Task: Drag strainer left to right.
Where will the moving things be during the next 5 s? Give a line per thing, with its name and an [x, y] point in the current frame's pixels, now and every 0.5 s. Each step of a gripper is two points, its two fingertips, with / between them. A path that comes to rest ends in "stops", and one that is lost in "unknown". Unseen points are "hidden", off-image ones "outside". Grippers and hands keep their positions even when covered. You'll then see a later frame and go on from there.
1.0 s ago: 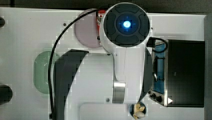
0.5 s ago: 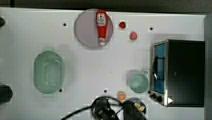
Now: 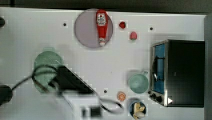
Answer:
green oval strainer: [49, 72] [49, 72] [49, 72] [50, 72] [52, 72] [54, 72] [64, 72] [73, 72] [83, 73] [93, 72] [102, 70]
gripper: [88, 96]/[69, 79] [58, 89]/[46, 76] [44, 86]/[38, 72] [54, 85]/[51, 71] [63, 79]/[62, 66] [64, 80]/[64, 67] [69, 80]/[69, 67] [78, 78]/[78, 64] [94, 79]/[96, 65] [103, 78]/[103, 65] [111, 76]/[111, 63]

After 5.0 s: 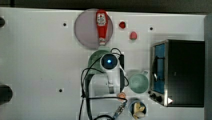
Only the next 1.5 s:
green oval strainer: [103, 70] [113, 70] [116, 71] [118, 71]
gripper: [112, 76]/[112, 63] [122, 77]/[123, 64] [126, 78]/[126, 64] [126, 75]/[119, 62]

